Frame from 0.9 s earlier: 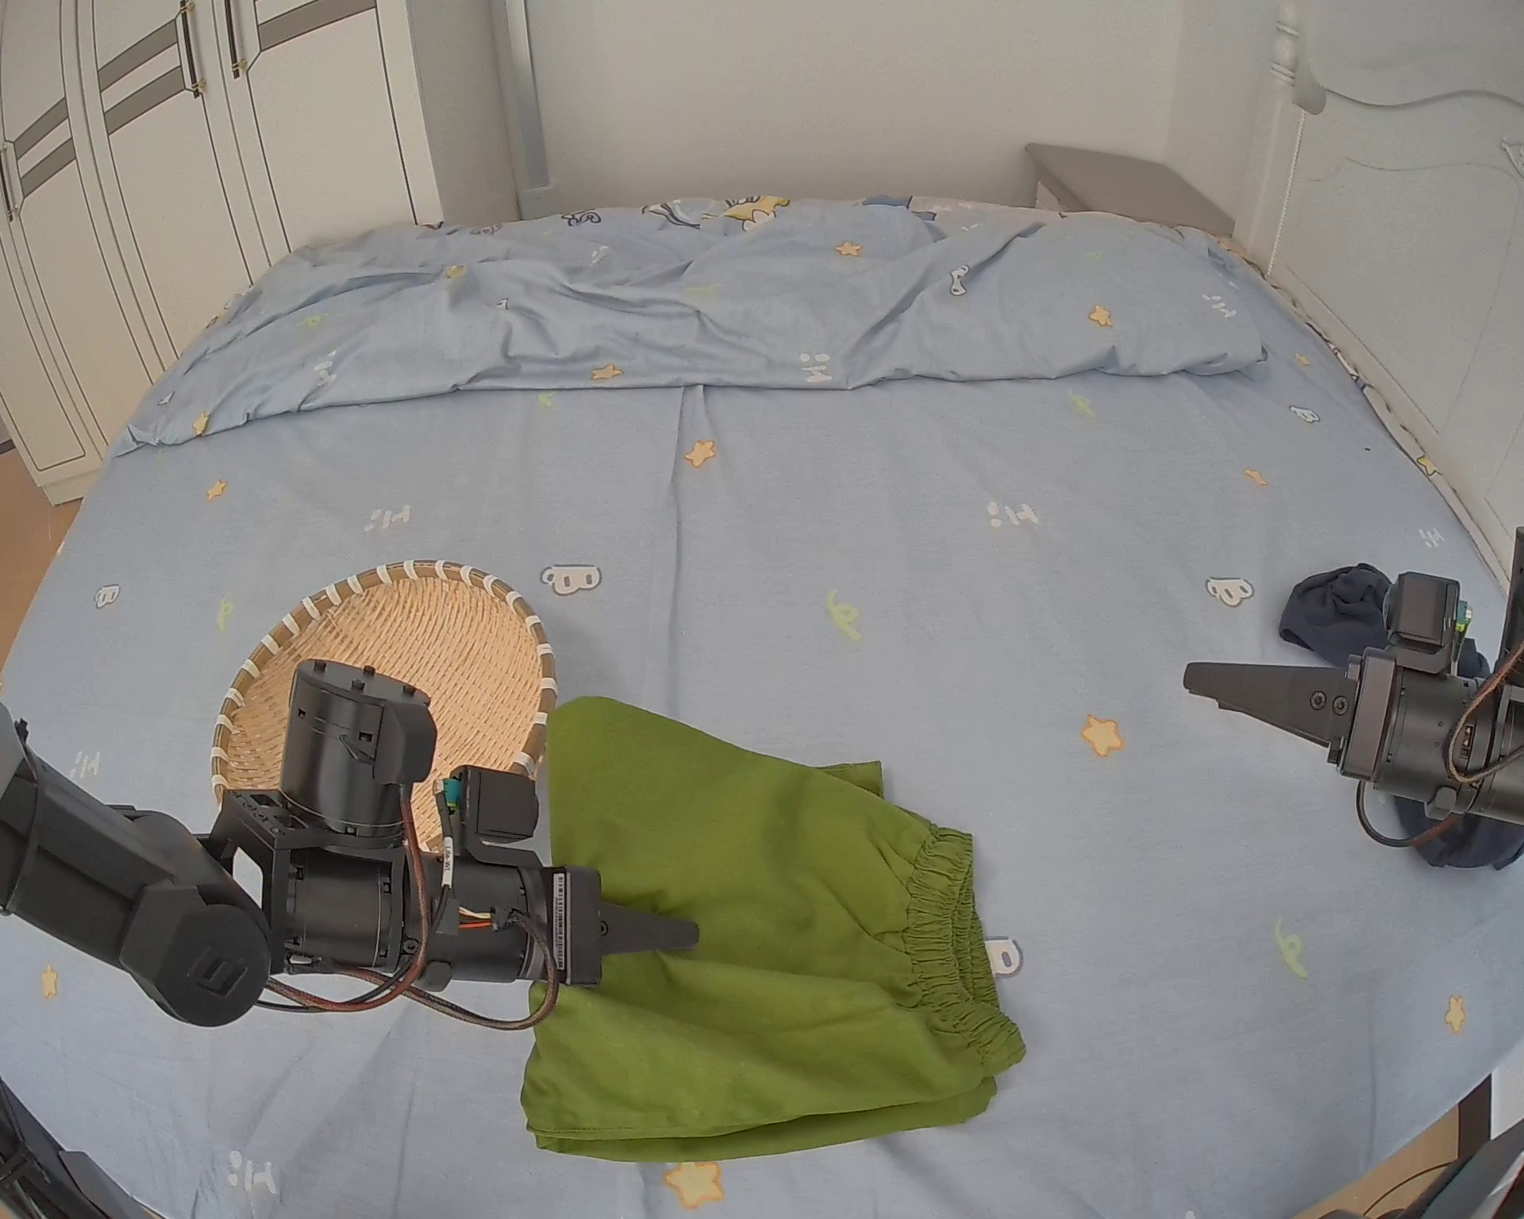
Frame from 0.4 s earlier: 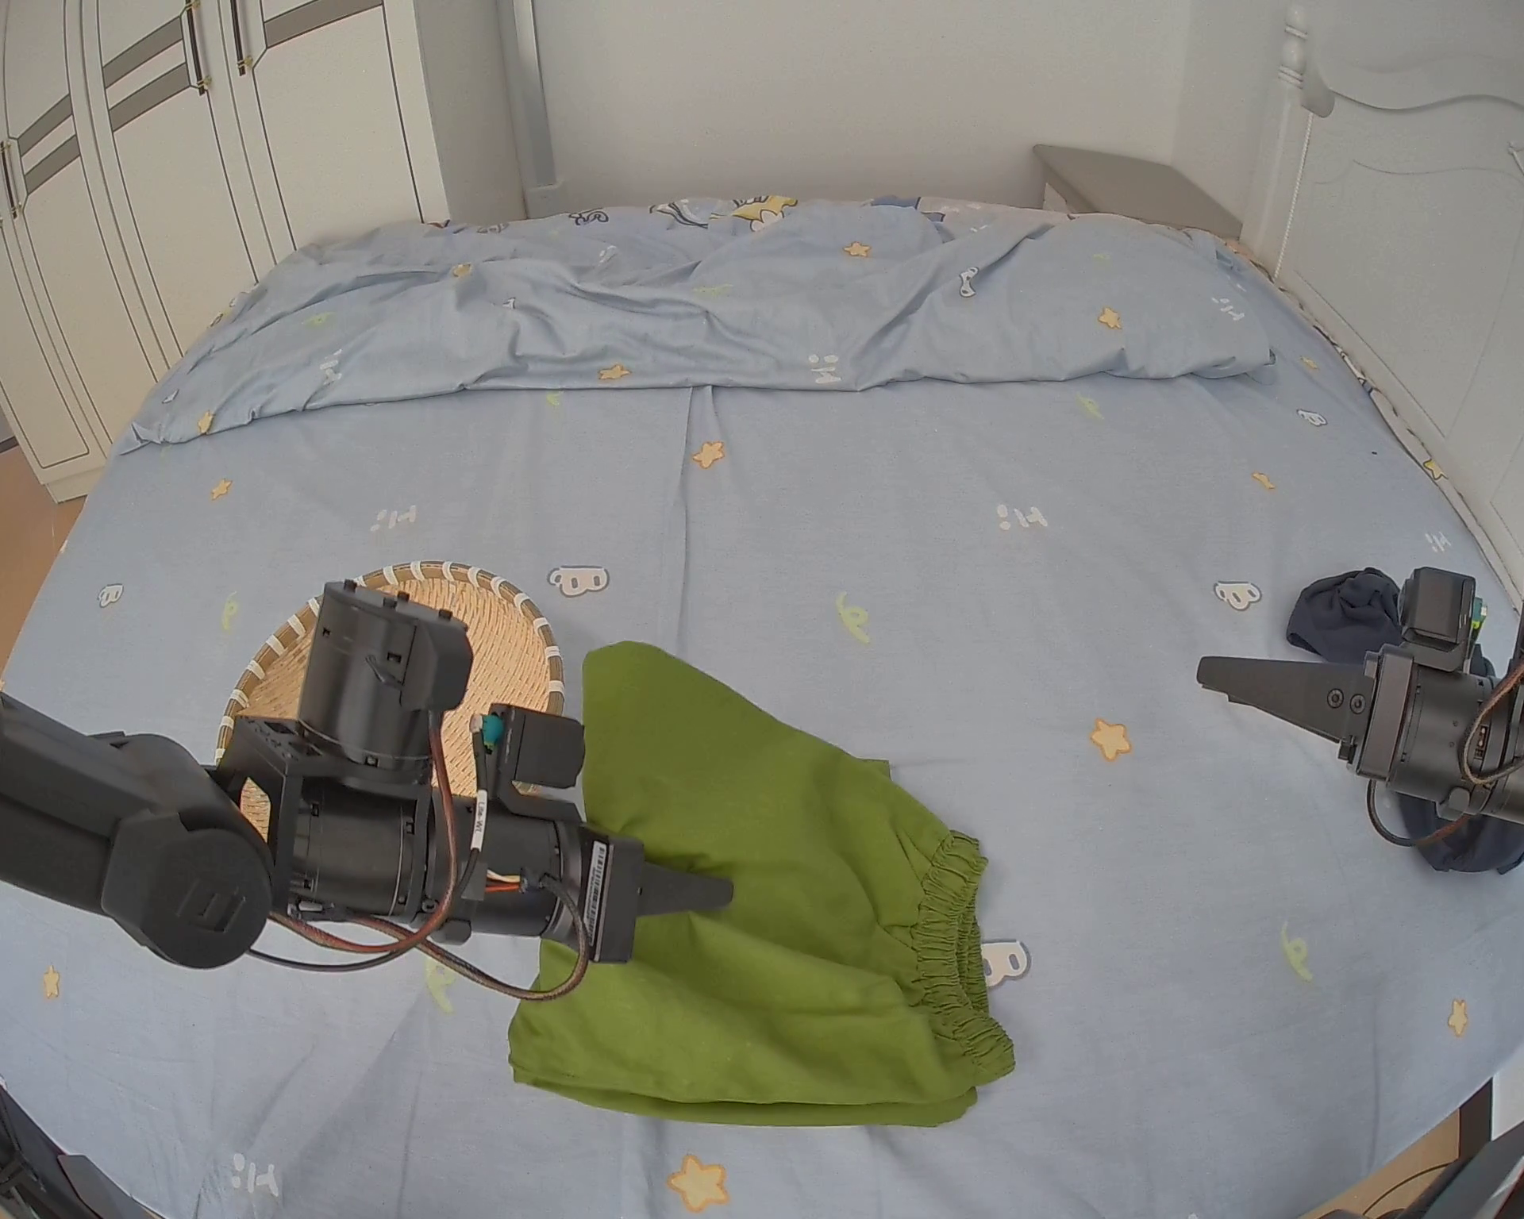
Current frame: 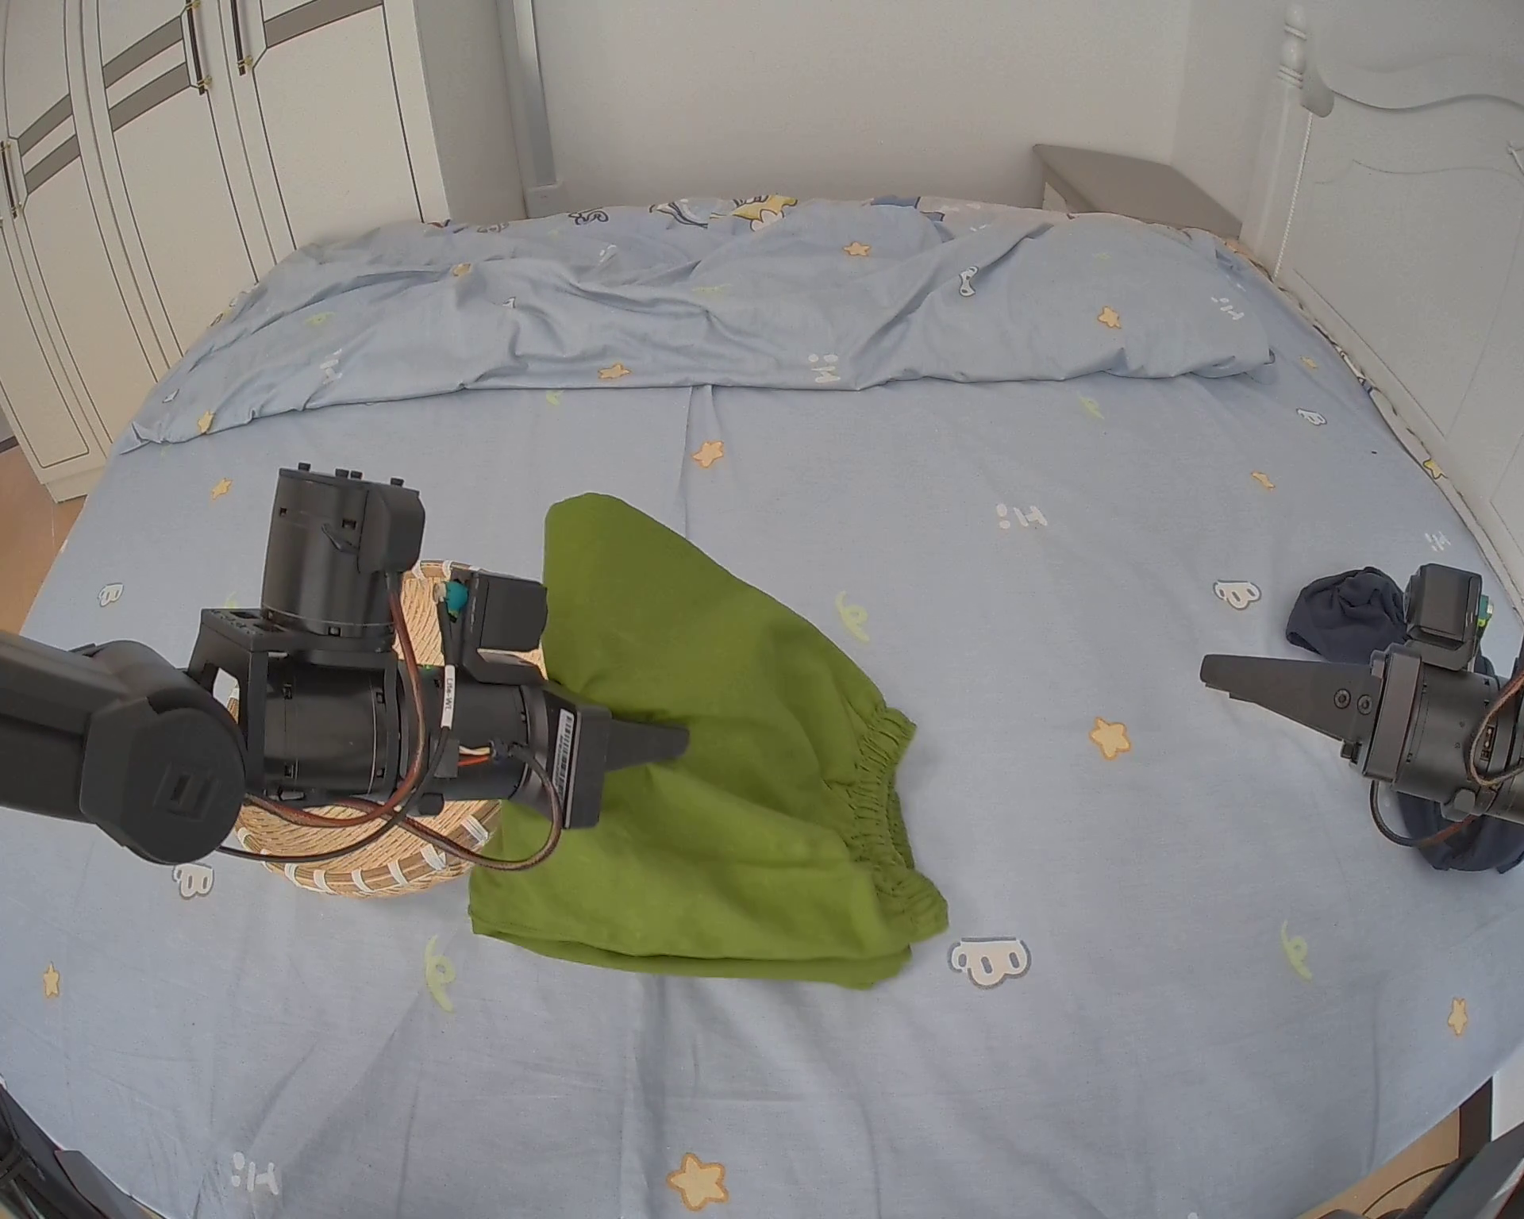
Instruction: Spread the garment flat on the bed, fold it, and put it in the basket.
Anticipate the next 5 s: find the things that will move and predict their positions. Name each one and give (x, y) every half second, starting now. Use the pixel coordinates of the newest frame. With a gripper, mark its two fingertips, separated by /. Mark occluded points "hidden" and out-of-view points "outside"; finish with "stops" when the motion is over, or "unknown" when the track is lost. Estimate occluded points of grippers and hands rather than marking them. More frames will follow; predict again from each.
green shorts: (691, 769) (614, 571) (493, 533) (418, 559) (403, 628) (434, 709) (432, 710) (417, 712) stops
robot's left gripper: (666, 723)/(677, 727) (589, 517)/(601, 521) (437, 459)/(448, 461) (348, 470)/(358, 469) (322, 565)/(332, 564) (359, 745)/(369, 743) (336, 767)/(398, 752) (268, 798)/(366, 778) (121, 705)/(220, 675) (39, 867)/(119, 872) (95, 1056)/(181, 1098)
robot's right gripper: (1197, 673)/(1222, 684) (1193, 677)/(1218, 686) (1209, 665)/(1231, 674) (1230, 659)/(1246, 668) (1238, 657)/(1251, 664) (1232, 675)/(1244, 678) (1231, 677)/(1243, 680) (1231, 679)/(1243, 682) (1268, 719)/(1274, 692) (1312, 1028)/(1335, 928) (1331, 1200)/(1366, 1086)

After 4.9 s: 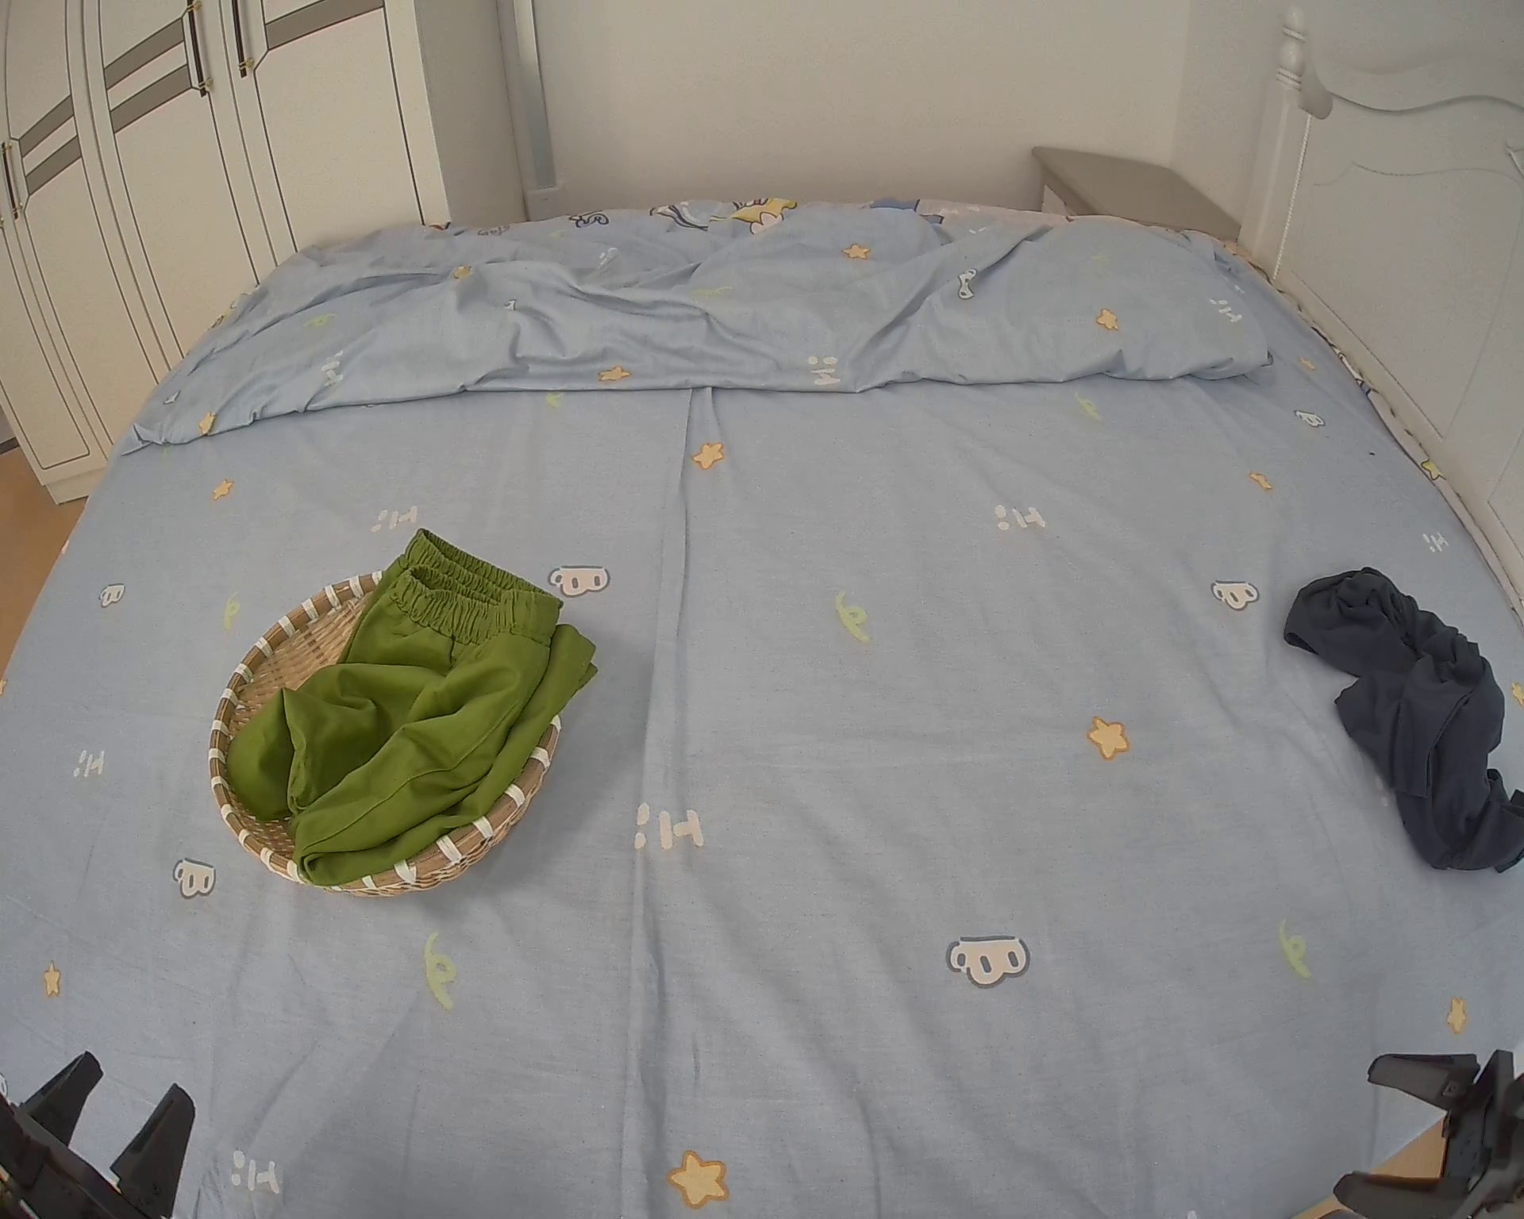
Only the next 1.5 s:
robot's left gripper: (88, 1046)/(174, 1082) (85, 1043)/(204, 1128) (41, 1027)/(129, 1056) (71, 1021)/(182, 1087)
robot's right gripper: (1330, 1182)/(1365, 1069) (1375, 1112)/(1435, 1019) (1434, 1014)/(1512, 965) (1435, 1020)/(1515, 965)

